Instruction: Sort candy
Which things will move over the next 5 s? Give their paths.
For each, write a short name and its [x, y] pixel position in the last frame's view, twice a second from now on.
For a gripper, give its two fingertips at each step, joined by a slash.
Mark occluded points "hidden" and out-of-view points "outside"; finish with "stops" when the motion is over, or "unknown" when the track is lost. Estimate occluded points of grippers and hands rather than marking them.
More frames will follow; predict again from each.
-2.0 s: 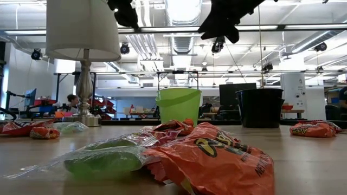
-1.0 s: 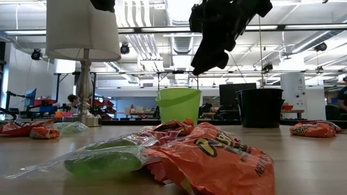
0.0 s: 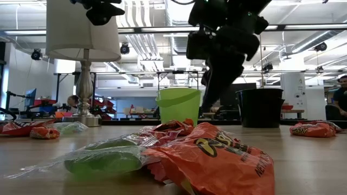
green candy in clear wrapper: [221, 133] [221, 133] [221, 133] hidden hidden hidden [183, 97] [163, 70] [150, 48] [146, 35] [143, 27]
robot's left gripper: [124, 13]/[122, 3] [124, 13]/[122, 4] [124, 13]/[122, 4] [126, 15]/[123, 6] [126, 15]/[123, 6] [125, 16]/[123, 7] [124, 18]/[121, 9] [125, 21]/[123, 13] [127, 28]/[123, 21] [132, 30]/[128, 23] [139, 28]/[135, 21]
robot's right gripper: [207, 102]/[205, 108] [213, 108]/[205, 110] [221, 116]/[212, 118] [217, 124]/[208, 125] [219, 139]/[212, 139] [210, 130]/[210, 130] [184, 98]/[184, 98] [158, 64]/[158, 65] [150, 50]/[151, 51] [145, 33]/[145, 34] [144, 29]/[144, 29]

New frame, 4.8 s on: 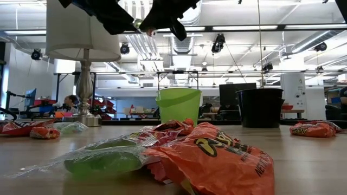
green candy in clear wrapper: [144, 27] [143, 27] [143, 27] [143, 27] [137, 28] [109, 21] [68, 3] hidden hidden hidden hidden
robot's left gripper: [137, 28]/[134, 22] [142, 27]/[139, 20] [140, 24]/[139, 22] [140, 24]/[139, 23] [133, 27]/[132, 25] [111, 18]/[109, 16] outside outside outside outside outside
robot's right gripper: [144, 29]/[144, 29] [144, 28]/[144, 29] [144, 28]/[144, 28] [142, 26]/[144, 28] [147, 18]/[151, 26] [168, 34]/[172, 41] [173, 38]/[177, 44] [174, 38]/[177, 45] [180, 42]/[183, 48] [191, 47]/[194, 52] [195, 49]/[196, 54]

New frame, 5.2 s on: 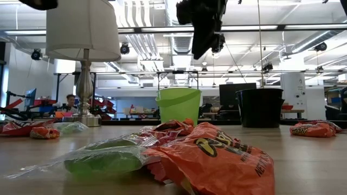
small orange candy packet: [179, 126] [179, 126] [179, 126] [179, 126] [179, 126] [178, 127] [175, 125] [174, 104] [173, 81] [172, 59] [178, 59]
robot's left gripper: outside [81, 1]/outside outside outside outside outside outside outside outside [95, 1]/outside [94, 3]/[99, 1]
robot's right gripper: [195, 54]/[197, 59] [187, 78]/[187, 81] [177, 88]/[179, 91] [181, 109]/[182, 112] [185, 114]/[186, 117] [186, 123]/[187, 126] [187, 130]/[188, 130] [180, 119]/[180, 119] [178, 79]/[178, 79] [181, 61]/[181, 61] [189, 68]/[189, 69]

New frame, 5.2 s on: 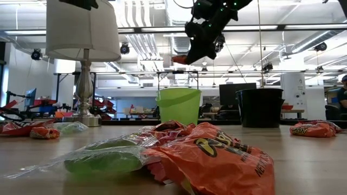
small orange candy packet: [182, 60] [182, 57] [178, 56] [175, 65] [175, 75] hidden hidden hidden hidden hidden hidden
robot's left gripper: [92, 9]/[98, 8] [88, 16]/[95, 15] [91, 20]/[97, 19] [92, 21]/[98, 20] [93, 22]/[99, 21] [94, 23]/[99, 22] [93, 31]/[98, 29] [64, 45]/[63, 40] [55, 44]/[47, 36] [53, 67]/[42, 60] [37, 96]/[23, 92]
robot's right gripper: [188, 62]/[188, 62] [189, 58]/[189, 58] [183, 56]/[183, 56] [183, 69]/[183, 69] [182, 79]/[182, 80] [183, 81]/[185, 83] [179, 69]/[181, 72] [179, 63]/[182, 67] [177, 61]/[180, 65] [177, 59]/[180, 64] [178, 58]/[181, 63]

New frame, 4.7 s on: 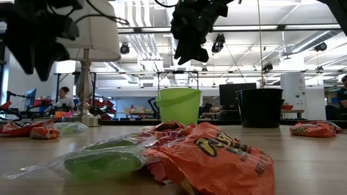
red candy packet: [25, 128] [25, 128] [25, 128] [25, 128] [25, 128] [25, 127] [26, 126] [36, 108] [74, 70] [96, 49] [97, 44]
robot's left gripper: [44, 82]/[31, 76] [46, 93]/[34, 88] [46, 107]/[37, 103] [45, 116]/[35, 115] [42, 126]/[33, 126] [35, 137]/[27, 138] [36, 131]/[36, 131] [39, 114]/[39, 114] [90, 64]/[90, 64] [107, 50]/[107, 50] [106, 44]/[106, 44]
robot's right gripper: [177, 58]/[180, 63] [178, 58]/[181, 63] [178, 58]/[181, 63] [185, 60]/[187, 64] [188, 60]/[189, 65] [189, 59]/[190, 64] [189, 59]/[190, 64] [188, 59]/[190, 64] [187, 52]/[189, 58] [182, 46]/[184, 52] [184, 46]/[188, 51]

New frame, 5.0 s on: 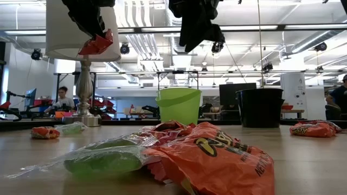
red candy packet: [97, 44] [97, 43] [99, 42] [106, 38] [112, 34] [126, 29] [132, 31] [134, 31] [136, 28] [137, 26] [142, 29]
robot's left gripper: [106, 44]/[106, 44] [106, 43]/[106, 43] [106, 43]/[106, 43] [106, 43]/[106, 43] [120, 33]/[120, 33] [135, 29]/[135, 29] [138, 29]/[138, 29] [139, 28]/[139, 28] [140, 26]/[140, 26] [142, 22]/[142, 21] [140, 23]/[141, 18]
robot's right gripper: [184, 46]/[188, 51] [190, 53]/[194, 57] [197, 60]/[201, 64] [189, 61]/[192, 68] [162, 59]/[168, 66] [133, 31]/[141, 40] [130, 25]/[138, 35] [136, 29]/[140, 33] [139, 28]/[139, 28] [143, 26]/[143, 26] [146, 30]/[146, 30]

